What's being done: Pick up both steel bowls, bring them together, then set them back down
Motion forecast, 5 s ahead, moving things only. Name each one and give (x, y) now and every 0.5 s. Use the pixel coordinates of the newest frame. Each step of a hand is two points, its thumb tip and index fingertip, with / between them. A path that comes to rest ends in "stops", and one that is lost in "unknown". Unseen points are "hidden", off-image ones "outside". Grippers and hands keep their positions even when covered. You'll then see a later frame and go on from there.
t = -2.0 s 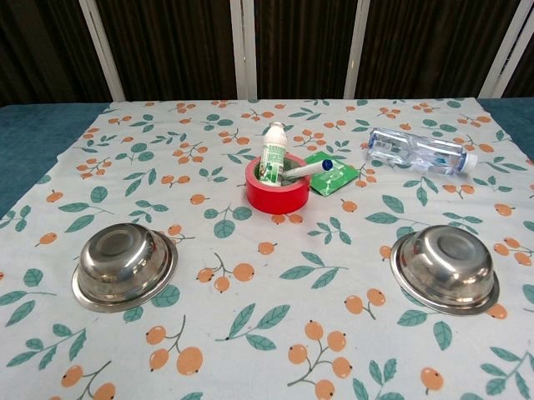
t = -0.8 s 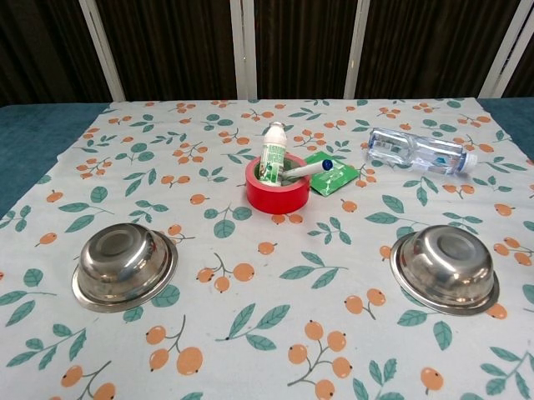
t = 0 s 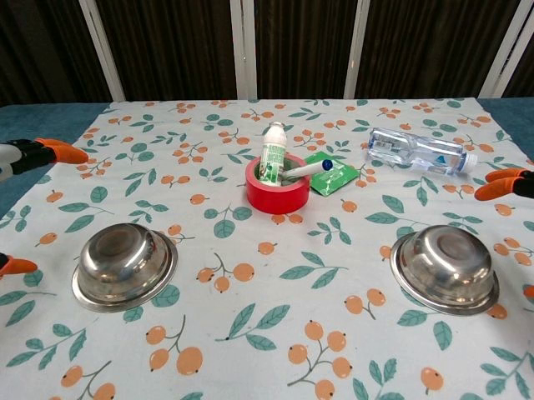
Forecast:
steel bowl: (124, 267) (124, 267) (124, 267) (124, 266) (125, 264) (122, 261) (113, 225) (83, 165) (64, 152) (48, 146) (53, 138)
steel bowl: (446, 269) (446, 269) (446, 269) (446, 269) (446, 269) (449, 276) (452, 279) (455, 280) stops
left robot hand: (36, 267)/(87, 158) (105, 285)/(153, 190) (122, 296)/(170, 204) (119, 302)/(167, 210) (124, 303)/(170, 212) (124, 300)/(167, 209) (117, 265)/(156, 170) (87, 208)/(125, 105) (70, 196)/(108, 89) (53, 188)/(92, 82) (61, 181)/(98, 71)
right robot hand: (524, 292)/(476, 196) (488, 291)/(445, 201) (462, 296)/(421, 207) (456, 298)/(415, 214) (446, 298)/(409, 217) (441, 289)/(420, 232) (442, 287)/(427, 240) (456, 298)/(428, 242) (470, 298)/(431, 227) (474, 292)/(436, 219) (476, 309)/(440, 238)

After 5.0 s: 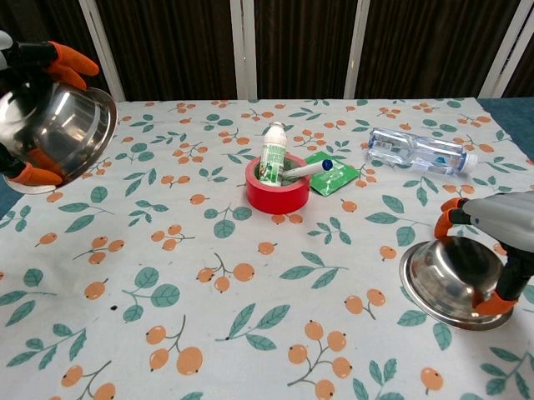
steel bowl: (53, 138) (46, 121) (38, 113) (35, 101) (58, 88) (51, 50) (75, 35) (114, 40) (139, 49) (160, 51) (170, 51)
steel bowl: (456, 282) (454, 280) (450, 277) (443, 262) (443, 191) (447, 75) (418, 29) (366, 39) (318, 40) (281, 45) (276, 37)
left robot hand: (61, 181)/(98, 71) (59, 166)/(89, 52) (54, 158)/(80, 44) (45, 148)/(69, 31) (68, 134)/(92, 10) (68, 97)/(80, 3) (94, 79)/(102, 0) (134, 83)/(139, 0) (163, 97)/(164, 0) (187, 101)/(184, 0) (196, 107)/(192, 0)
right robot hand: (476, 309)/(440, 238) (473, 311)/(437, 238) (467, 309)/(431, 236) (459, 290)/(429, 217) (456, 217)/(441, 145) (468, 79)/(457, 41) (444, 28)/(437, 0) (385, 45)/(385, 0) (332, 42)/(334, 0) (292, 50)/(298, 0) (288, 46)/(299, 0)

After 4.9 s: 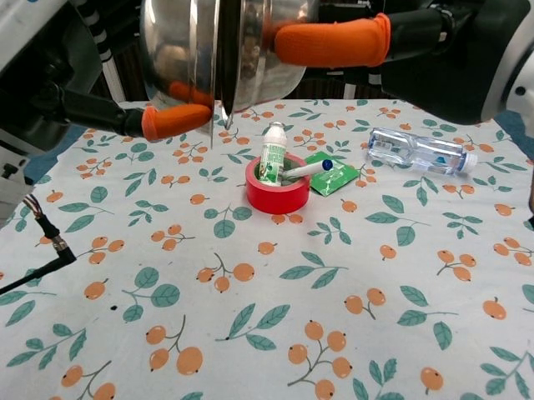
steel bowl: (183, 57) (117, 28) (104, 40) (159, 67) (182, 63) (121, 35) (18, 27) (15, 110) (39, 193) (84, 231) (108, 242)
steel bowl: (265, 36) (317, 39) (316, 46) (278, 61) (279, 53) (333, 39) (417, 47) (441, 107) (432, 198) (424, 237) (436, 244)
left robot hand: (209, 113)/(204, 0) (142, 81)/(142, 0) (130, 98)/(130, 0) (189, 134)/(184, 0) (213, 133)/(204, 0) (155, 95)/(143, 0) (42, 79)/(47, 0) (14, 166)/(57, 55) (32, 235)/(86, 147) (78, 268)/(128, 188) (103, 280)/(152, 201)
right robot hand: (277, 44)/(288, 0) (332, 54)/(346, 0) (335, 58)/(345, 0) (295, 85)/(303, 0) (297, 71)/(306, 0) (352, 55)/(359, 0) (441, 78)/(422, 3) (479, 145)/(415, 48) (479, 227)/(401, 149) (468, 260)/(392, 196) (477, 267)/(405, 207)

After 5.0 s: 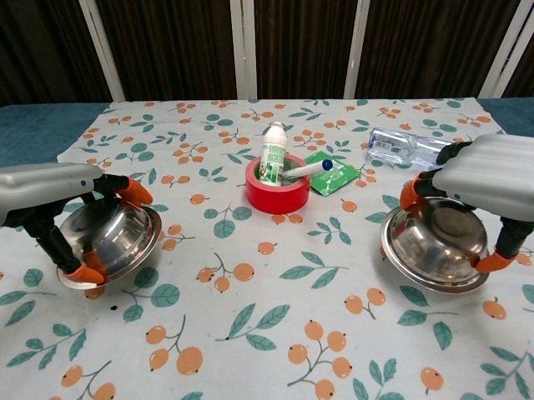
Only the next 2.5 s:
steel bowl: (108, 242) (103, 256) (118, 267) stops
steel bowl: (436, 244) (441, 267) (439, 275) stops
left robot hand: (103, 280)/(152, 201) (98, 292)/(154, 201) (83, 281)/(145, 188) outside outside outside
right robot hand: (477, 267)/(405, 207) (484, 290)/(412, 227) (487, 277)/(409, 201) outside outside outside

